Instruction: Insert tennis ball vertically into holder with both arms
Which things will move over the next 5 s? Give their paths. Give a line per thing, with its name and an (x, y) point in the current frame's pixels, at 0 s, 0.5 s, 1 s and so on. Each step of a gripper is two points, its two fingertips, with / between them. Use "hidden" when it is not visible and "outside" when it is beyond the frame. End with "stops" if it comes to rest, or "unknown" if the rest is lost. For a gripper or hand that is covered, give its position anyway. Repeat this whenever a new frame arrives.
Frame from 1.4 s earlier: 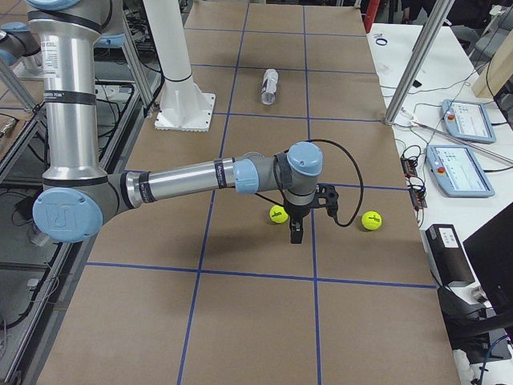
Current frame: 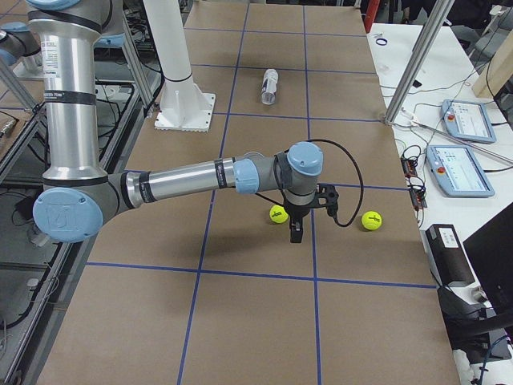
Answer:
robot's left gripper: outside/(288, 5) (302, 12)/(293, 18) (302, 39)/(290, 44) (292, 59)/(277, 62) (285, 73)/(269, 74) (282, 83)/(264, 82) (276, 92)/(259, 91) (280, 96)/(263, 96) (280, 96)/(263, 96) (279, 95)/(262, 95) (278, 92)/(262, 92)
robot's right gripper: (292, 216)/(294, 241) (291, 217)/(292, 242) (291, 217)/(292, 242) (290, 216)/(292, 241) (289, 217)/(290, 242) (283, 217)/(283, 242) (275, 216)/(275, 242) stops

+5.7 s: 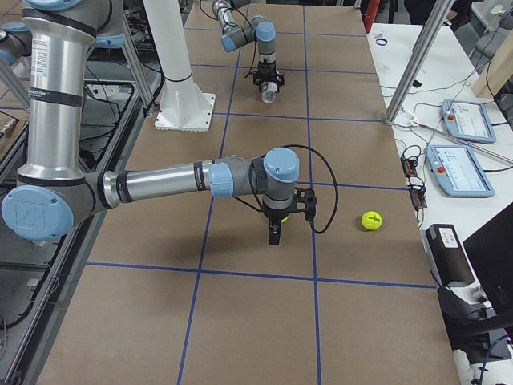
clear tennis ball can: (269, 86) (270, 86) (270, 87) (271, 89) (272, 87) (274, 85) (276, 84) (284, 87) (286, 90) (288, 93) (290, 95)
robot's left gripper: (278, 93)/(261, 92) (278, 95)/(262, 94) (279, 97)/(262, 96) (279, 99)/(263, 99) (278, 100)/(263, 99) (278, 98)/(264, 98) (287, 85)/(271, 88) (299, 80)/(283, 86) (305, 77)/(290, 83) stops
robot's right gripper: (274, 216)/(273, 241) (274, 216)/(273, 242) (274, 216)/(273, 242) (274, 216)/(273, 241) (274, 215)/(273, 241) (273, 213)/(273, 239) (275, 208)/(275, 233) (278, 203)/(279, 228) (282, 195)/(282, 220) (287, 178)/(286, 202) (278, 189)/(278, 210)

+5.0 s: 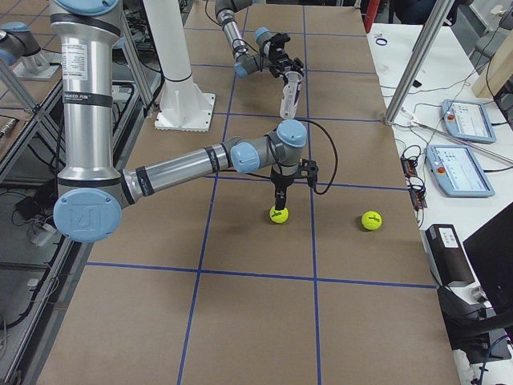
yellow tennis ball: (279, 213) (279, 213) (279, 213) (280, 205) (283, 192) (299, 138) (303, 94) (297, 78) (292, 72) stops
robot's right gripper: (278, 189)/(278, 209) (275, 202)/(276, 222) (277, 203)/(278, 222) (278, 205)/(279, 222) (281, 189)/(281, 202) (300, 132)/(296, 145) (304, 87)/(299, 99) (296, 69)/(291, 81) (293, 69)/(288, 79) stops

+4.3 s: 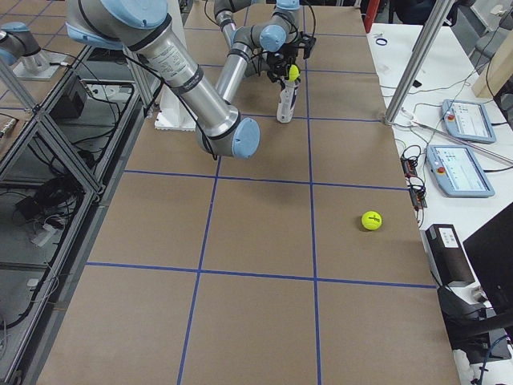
yellow tennis ball: (291, 73) (290, 74) (289, 74) (289, 75) (287, 89) (286, 105) (285, 117) stops
robot's right gripper: (292, 70)/(286, 80) (291, 71)/(286, 81) (290, 71)/(285, 81) (289, 72)/(284, 82) (289, 72)/(284, 83) (290, 71)/(283, 85) (300, 84)/(292, 98) (332, 123)/(325, 138) (367, 179)/(363, 196) (372, 202)/(369, 218) (371, 211)/(366, 227)

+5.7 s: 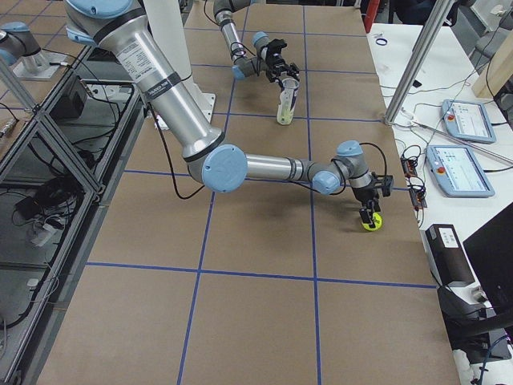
yellow tennis ball: (372, 221) (372, 221) (366, 207) (350, 164) (334, 130) (317, 108) (300, 85) (290, 72) (290, 77) (288, 89) (286, 101)
robot's right gripper: (378, 212)/(373, 228) (376, 217)/(372, 231) (377, 217)/(374, 229) (371, 176)/(366, 188) (321, 115)/(313, 125) (293, 83)/(284, 93) (292, 73)/(284, 83) (294, 72)/(286, 82) (294, 75)/(287, 84) stops

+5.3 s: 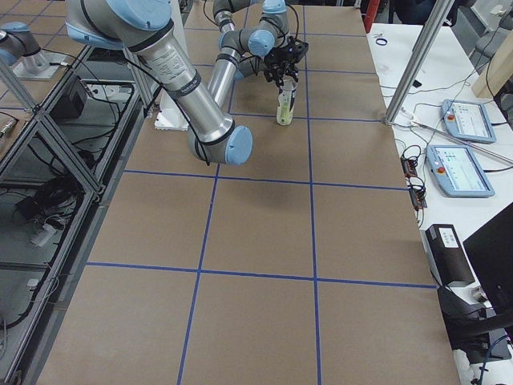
robot's left gripper: (297, 82)/(280, 86) (292, 70)/(275, 74) (297, 52)/(281, 56) (324, 28)/(316, 36) (339, 15)/(335, 25) (330, 10)/(328, 17) (318, 0)/(319, 6) outside outside outside outside/(291, 1)
robot's right gripper: (292, 73)/(282, 86) (295, 75)/(284, 89) (302, 90)/(293, 104) (313, 122)/(307, 137) (324, 145)/(322, 161) (325, 164)/(324, 182) (322, 180)/(322, 202) (312, 199)/(311, 223) (305, 216)/(306, 242) (303, 224)/(304, 250) (300, 226)/(301, 252)

